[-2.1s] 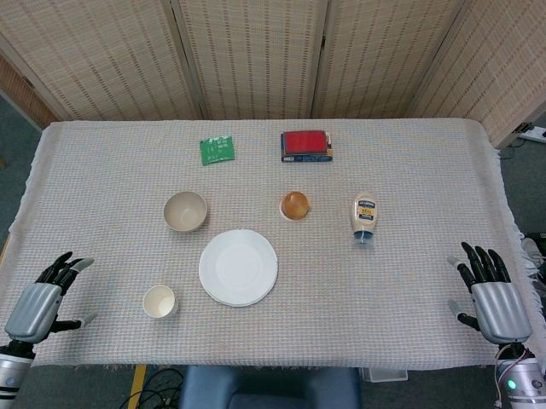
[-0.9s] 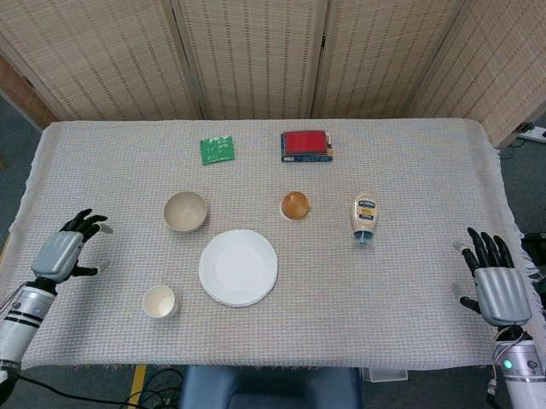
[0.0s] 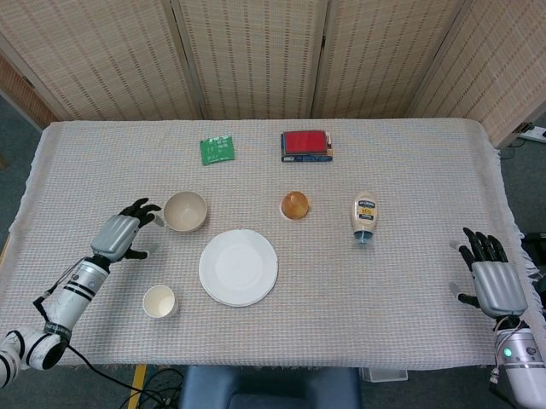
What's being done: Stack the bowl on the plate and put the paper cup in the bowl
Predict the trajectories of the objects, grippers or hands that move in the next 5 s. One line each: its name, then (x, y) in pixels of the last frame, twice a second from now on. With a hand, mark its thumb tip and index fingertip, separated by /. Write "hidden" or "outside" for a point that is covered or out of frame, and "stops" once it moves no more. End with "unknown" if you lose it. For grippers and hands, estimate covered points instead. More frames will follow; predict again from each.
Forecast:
beige bowl: (185, 211) (185, 211) (185, 211) (186, 212) (190, 212) (188, 208) (195, 214) (211, 225) (223, 239) (232, 254) (234, 259)
left robot hand: (156, 246)/(163, 225) (167, 242)/(173, 222) (175, 239)/(180, 223) (180, 237)/(182, 224) (186, 236)/(185, 227) (185, 233)/(183, 224) (191, 240)/(189, 232) (205, 251)/(204, 244) (217, 265)/(215, 259) (224, 279)/(224, 274) (227, 284)/(225, 278)
right robot hand: (450, 284)/(450, 243) (453, 282)/(453, 242) (456, 279)/(458, 239) (462, 279)/(464, 238) (469, 279)/(472, 238) (466, 279)/(470, 239) (461, 281)/(464, 239) (461, 279)/(465, 237) stops

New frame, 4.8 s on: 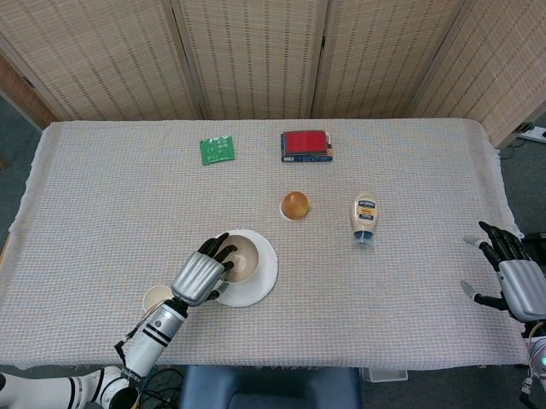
beige bowl: (235, 259) (233, 259) (220, 253) (222, 259) (226, 263) (230, 262) stops
left robot hand: (227, 284)/(226, 279) (227, 284)/(224, 278) (220, 279)/(217, 273) (222, 284)/(220, 278) (227, 288)/(226, 282) (232, 288)/(233, 280) (235, 289)/(237, 277) (209, 292)/(216, 267) (164, 307)/(171, 267) (154, 321)/(164, 279) (154, 322)/(165, 279)
right robot hand: (462, 282)/(464, 239) (469, 280)/(473, 236) (489, 288)/(492, 243) (491, 300)/(492, 253) (493, 303)/(494, 256) (497, 302)/(500, 255) (511, 302)/(519, 253) (513, 300)/(522, 251) (508, 299)/(518, 250) (500, 302)/(507, 254) (500, 302)/(507, 254)

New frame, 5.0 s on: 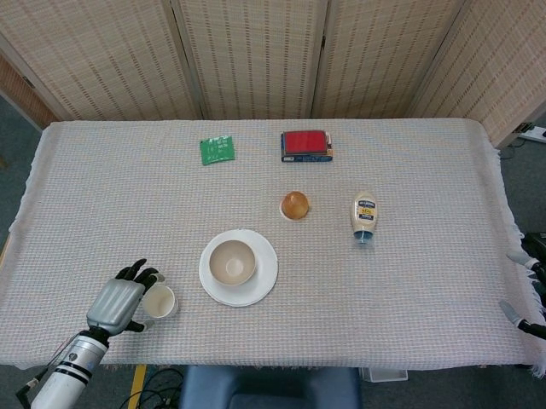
white paper cup: (160, 302) (160, 302) (160, 304) (159, 303) (152, 292) (164, 276) (190, 266) (215, 262) (229, 261) (235, 262) (230, 260)
left robot hand: (154, 322)/(165, 279) (155, 322)/(168, 281) (155, 322)/(167, 285) (154, 319)/(165, 286) (148, 308)/(157, 275) (159, 293)/(168, 260) (184, 283)/(196, 250) (208, 278)/(221, 246) (223, 276)/(237, 245) (228, 278)/(244, 248) (223, 275)/(240, 245)
right robot hand: (500, 302)/(507, 254) (499, 302)/(506, 255) (498, 303)/(504, 257) (497, 304)/(502, 257) (497, 302)/(502, 255) (502, 297)/(510, 250) (509, 291)/(520, 244) (514, 290)/(526, 241) (519, 291)/(533, 244) (522, 293)/(535, 245) (519, 293)/(531, 246)

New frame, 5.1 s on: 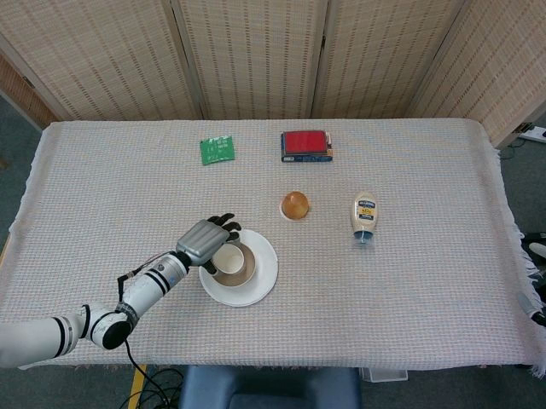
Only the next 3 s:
left robot hand: (221, 274)/(238, 245) (218, 280)/(235, 251) (223, 280)/(240, 251) (219, 279)/(239, 247) (193, 281)/(210, 243) (119, 282)/(119, 238) (75, 294)/(64, 249)
right robot hand: (518, 293)/(530, 246) (515, 294)/(525, 246) (515, 294)/(526, 246) (515, 294)/(526, 246) (511, 294)/(522, 246) (495, 293)/(501, 248) (482, 290)/(486, 246)

